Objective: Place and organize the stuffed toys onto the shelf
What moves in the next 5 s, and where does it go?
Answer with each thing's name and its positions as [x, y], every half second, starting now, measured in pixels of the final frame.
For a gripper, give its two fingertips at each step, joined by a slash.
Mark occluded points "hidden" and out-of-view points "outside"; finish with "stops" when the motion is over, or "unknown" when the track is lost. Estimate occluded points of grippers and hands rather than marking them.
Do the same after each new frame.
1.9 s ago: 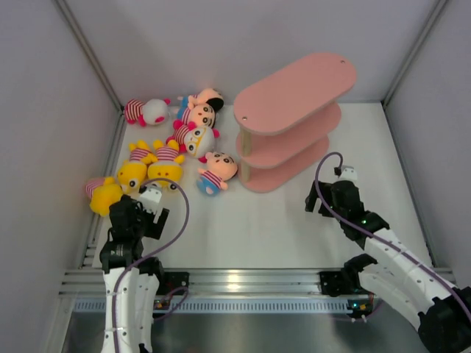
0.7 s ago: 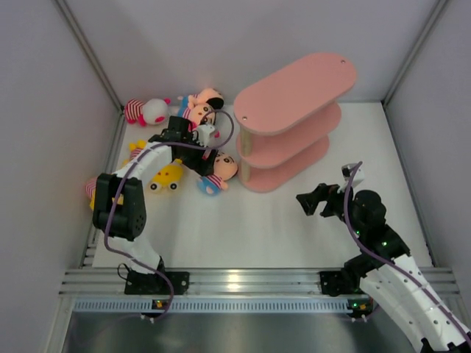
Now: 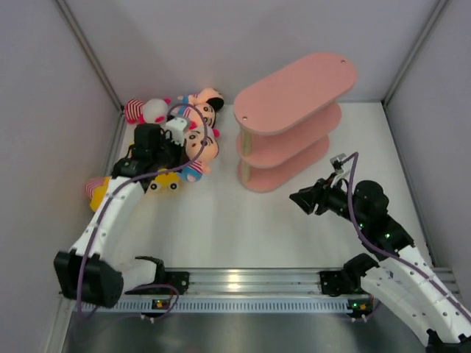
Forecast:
boy doll in blue shorts 1: [197, 153] [155, 151] [134, 158] [137, 159] [138, 153] [178, 112] [246, 99] [316, 61] [332, 66] stops
robot's left gripper: [188, 159]/[188, 159] [146, 160]/[146, 160] [129, 172]/[129, 172] [132, 173]/[133, 173] [136, 175]/[137, 175] [119, 171]/[149, 177] [126, 172]/[156, 180] [129, 173]/[159, 183] stops
robot's right gripper: [290, 195]/[298, 191] [198, 187]/[209, 175] [154, 188]/[167, 178] [141, 184]/[160, 172] [148, 172]/[149, 172] [187, 122]/[188, 122] [264, 112]/[264, 112] [332, 72]/[332, 72] [342, 80]/[342, 81] [337, 73]/[347, 79] [360, 48]/[383, 54]

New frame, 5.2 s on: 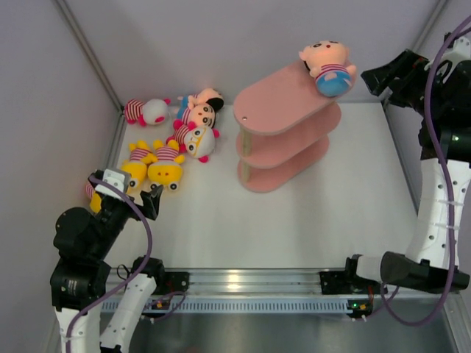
boy doll in blue shorts 2: [197, 115] [197, 115] [197, 115] [197, 115] [197, 115] [197, 115] [196, 116] [191, 118] [178, 129] [170, 191] [175, 202]
white plush with yellow glasses: [194, 140] [194, 140] [194, 140] [194, 140] [194, 140] [194, 140] [193, 140] [192, 146] [188, 157] stops
yellow plush in striped shirt 1: [166, 166] [166, 166] [166, 166] [166, 166] [166, 166] [166, 166] [166, 167] [164, 171] [160, 179] stops
robot's left gripper: [131, 175]/[161, 185] [130, 175]/[160, 185] [129, 175]/[160, 185] [129, 175]/[160, 185] [134, 172]/[161, 181] [173, 136]/[192, 143] [193, 105]/[213, 111] [201, 118]/[201, 118] [185, 117]/[185, 117] [177, 215]/[177, 215] [181, 219]/[181, 219]
robot's right gripper: [364, 73]/[388, 81] [310, 104]/[320, 103] [308, 94]/[319, 94] [318, 91]/[330, 92] [317, 97]/[330, 96] [318, 113]/[333, 109] [322, 127]/[337, 122] [322, 129]/[337, 123] [313, 140]/[328, 130] [262, 140]/[274, 122] [176, 188]/[185, 170]

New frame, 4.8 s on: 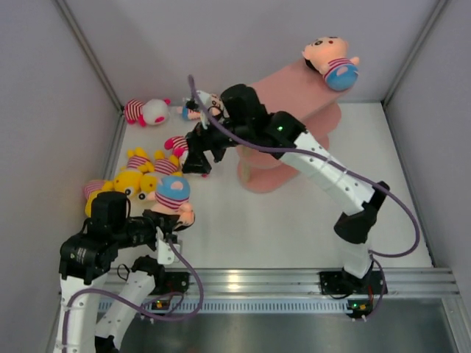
boy doll in blue shorts 2: [174, 202] [175, 202] [182, 192] [207, 110] [291, 87] [310, 85] [306, 80] stops
robot's left gripper: [180, 219]/[180, 219] [182, 219]/[182, 219] [178, 205]/[177, 234] [164, 211]/[173, 246] [164, 217]/[174, 251] [163, 218]/[173, 252] [162, 217]/[173, 252] [162, 197]/[176, 229] [177, 144]/[191, 158] [199, 100]/[216, 112] [207, 107]/[207, 107]
robot's right gripper: [183, 172]/[193, 152] [175, 192]/[179, 183] [187, 180]/[188, 180] [226, 107]/[226, 107] [312, 101]/[312, 101] [326, 104]/[326, 105] [320, 98]/[321, 100] [327, 91]/[333, 111] [327, 109]/[344, 121] [319, 118]/[347, 120] [308, 126]/[337, 125]

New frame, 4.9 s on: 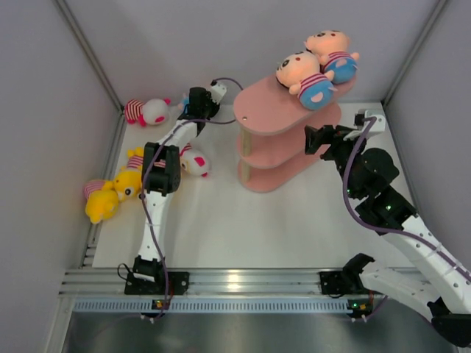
boy doll in blue shorts 3: [200, 106] [192, 117] [183, 175] [192, 214] [196, 225] [197, 230] [215, 199] [240, 127] [267, 102] [270, 105] [263, 105]
robot's left gripper: [207, 106]/[208, 107] [199, 119]/[199, 119] [183, 187]/[183, 187] [189, 230]/[189, 231] [193, 234]/[192, 235] [192, 235]/[192, 236] [181, 214]/[183, 250] [166, 225]/[174, 261] [165, 229]/[174, 264] [164, 231]/[173, 266] [162, 234]/[172, 268]
robot's right gripper: [308, 125]/[337, 125] [299, 135]/[329, 127] [290, 158]/[311, 143] [203, 189]/[212, 165] [184, 211]/[187, 188] [184, 219]/[184, 219] [207, 182]/[207, 182] [270, 109]/[271, 109] [291, 112]/[292, 113] [293, 117]/[294, 118] [288, 114]/[290, 119]

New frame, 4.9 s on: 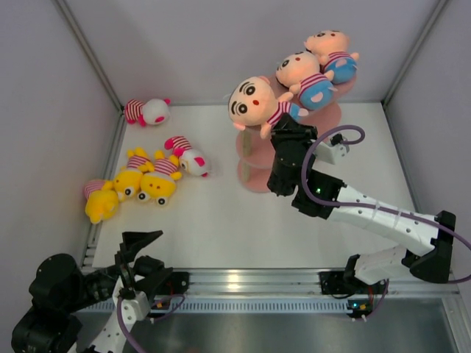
boy doll in blue shorts 3: [263, 105] [263, 104] [262, 103] [262, 103] [262, 103] [261, 103] [266, 101] [273, 92] stops
robot's left gripper: [162, 234]/[172, 268] [162, 234]/[172, 268] [162, 234]/[172, 269] [160, 230]/[172, 264] [154, 217]/[171, 246] [153, 215]/[172, 242] [154, 213]/[173, 239] [153, 210]/[172, 236] [153, 211]/[172, 236] [153, 197]/[173, 218] [182, 158]/[189, 182]
robot's right gripper: [287, 114]/[289, 120] [289, 110]/[293, 121] [297, 107]/[302, 126] [299, 123]/[312, 135] [270, 125]/[303, 101] [269, 127]/[284, 107] [286, 112]/[287, 111] [292, 107]/[293, 106] [265, 112]/[288, 104] [267, 112]/[299, 99] [283, 139]/[313, 114]

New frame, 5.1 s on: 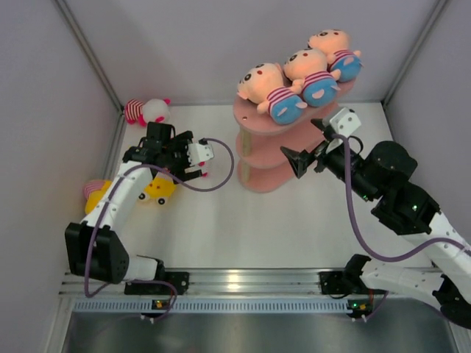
white plush with yellow glasses: [188, 157] [192, 158] [187, 149] [178, 135] [184, 133] [185, 142] [186, 145] [187, 144] [212, 176] [240, 207] [285, 188]
robot's left gripper: [185, 150]/[191, 175] [195, 158]/[195, 172] [189, 155]/[191, 157] [171, 132]/[173, 133] [177, 131]/[178, 131] [175, 141]/[176, 142] [176, 143]/[177, 144] [177, 144]/[178, 144] [169, 154]/[182, 163] [162, 154]/[180, 163] [161, 155]/[179, 165]
robot's right gripper: [282, 145]/[311, 120] [290, 162]/[317, 135] [283, 166]/[307, 140] [272, 162]/[292, 131] [231, 183]/[243, 154] [201, 176]/[217, 152] [193, 169]/[207, 148] [196, 161]/[197, 160] [233, 191]/[233, 190] [269, 220]/[269, 220] [306, 205]/[307, 205]

